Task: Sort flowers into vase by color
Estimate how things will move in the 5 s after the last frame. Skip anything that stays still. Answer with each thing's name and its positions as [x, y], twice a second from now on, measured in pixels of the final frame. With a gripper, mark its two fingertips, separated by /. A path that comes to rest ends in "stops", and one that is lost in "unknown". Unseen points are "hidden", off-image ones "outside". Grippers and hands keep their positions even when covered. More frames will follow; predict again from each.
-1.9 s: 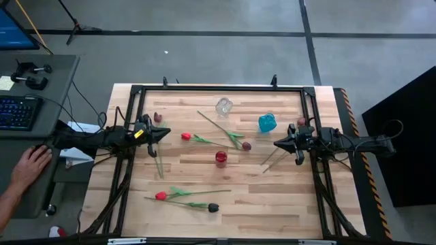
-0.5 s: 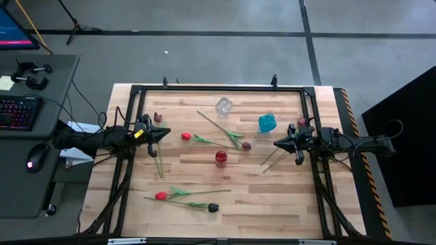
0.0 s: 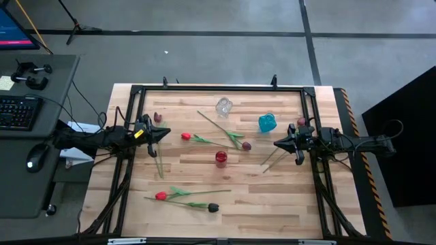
black tulip: [294, 145] [294, 145] [294, 145] [294, 145] [294, 145] [294, 145] [294, 145] [293, 142] [290, 137] [286, 117] [285, 88]
robot's right gripper: [273, 144]/[273, 144] [273, 144]/[273, 144] [273, 144]/[273, 144] [290, 117]/[290, 117] [279, 131]/[278, 130] [277, 150]/[285, 151] [285, 148]/[292, 152] [288, 149]/[293, 152] [287, 144]/[287, 144] [270, 114]/[270, 114] [268, 86]/[268, 86]

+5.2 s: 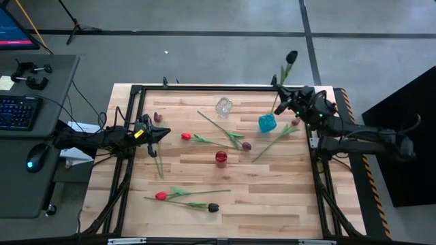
black tulip: [284, 76] [275, 82] [270, 89] [266, 98] stops
robot's left gripper: [171, 130]/[171, 130] [171, 130]/[171, 130] [171, 130]/[171, 130] [171, 130]/[171, 130] [171, 130]/[171, 130] [171, 130]/[171, 130] [160, 125]/[160, 125] [166, 165]/[165, 168] [176, 197]/[172, 206] [183, 201]/[180, 210] [185, 199]/[185, 200]
robot's right gripper: [276, 86]/[276, 86] [270, 93]/[270, 93] [263, 101]/[266, 99] [266, 111]/[271, 106] [270, 122]/[273, 115] [257, 147]/[256, 144] [238, 142]/[236, 140] [232, 158]/[232, 152] [251, 181]/[253, 173] [261, 184]/[264, 175] [265, 188]/[267, 179]

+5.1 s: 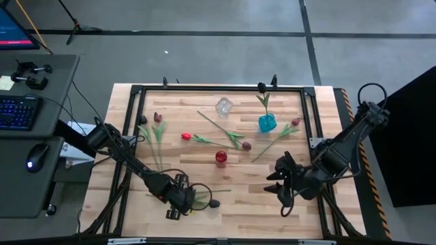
black tulip: [194, 201] [200, 177] [225, 98] [266, 91] [277, 93] [278, 96] [277, 96] [277, 100] [281, 105] [281, 100] [281, 100]
robot's left gripper: [185, 199]/[185, 200] [195, 177]/[195, 177] [230, 108]/[230, 108] [268, 99]/[268, 99] [278, 98]/[278, 98] [278, 103]/[278, 103] [277, 102]/[279, 107] [276, 105]/[279, 113] [275, 107]/[278, 116] [255, 129]/[255, 139] [184, 141]/[191, 145]
robot's right gripper: [265, 189]/[267, 180] [273, 183]/[273, 173] [286, 136]/[290, 128] [290, 118]/[295, 111] stops

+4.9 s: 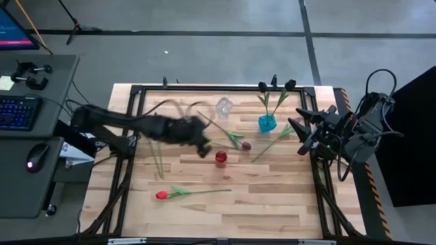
black tulip: [149, 140] [149, 140] [149, 140] [151, 139] [158, 129] [196, 94] [245, 81] [277, 95] [283, 90] stops
robot's left gripper: [202, 134]/[207, 140] [150, 155]/[158, 155] [150, 152]/[157, 151] [150, 153]/[156, 152] [157, 145]/[157, 145] [198, 114]/[198, 114] [245, 97]/[245, 97] [279, 108]/[279, 108] [279, 102]/[279, 102] [277, 101]/[277, 101] [275, 100]/[275, 100]
robot's right gripper: [289, 118]/[296, 110] [289, 119]/[296, 110] [289, 119]/[295, 110] [289, 119]/[295, 110] [288, 119]/[295, 111] [290, 118]/[296, 109] [293, 115]/[299, 106] [297, 109]/[303, 101] stops

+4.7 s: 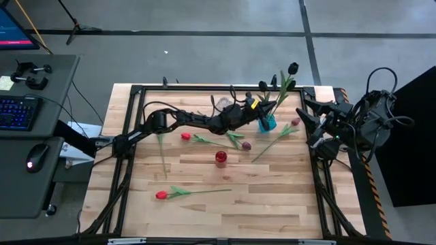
black tulip: [283, 91] [282, 88] [284, 95] [281, 105] stops
purple tulip: [160, 137] [160, 137] [160, 137] [160, 137] [160, 137] [160, 137] [160, 137] [160, 137] [163, 130] [176, 82] [215, 66]
robot's left gripper: [276, 102]/[276, 102] [275, 102]/[275, 102] [277, 106]/[278, 107] [276, 106]/[279, 112] [274, 114]/[277, 121] [236, 122]/[238, 130] [168, 142]/[175, 144] [156, 149]/[163, 148] [162, 144]/[163, 144] [177, 90]/[177, 90] [217, 74]/[217, 74]

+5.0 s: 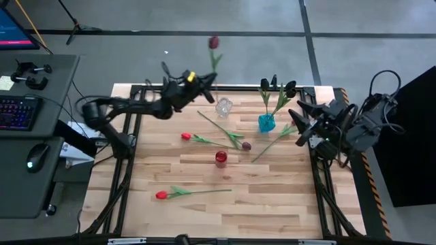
purple tulip: [215, 66] [220, 69] [225, 72] [228, 77] [223, 79] [219, 81] [220, 80] [220, 80] [222, 80] stops
robot's left gripper: [217, 74]/[217, 74] [229, 75]/[229, 75] [226, 80]/[226, 80] [228, 84]/[229, 85] [224, 87]/[228, 91] [211, 94]/[216, 101] [207, 117]/[209, 126] [220, 124]/[217, 132] [220, 125]/[217, 133] [217, 130]/[216, 134] [212, 135]/[211, 136]

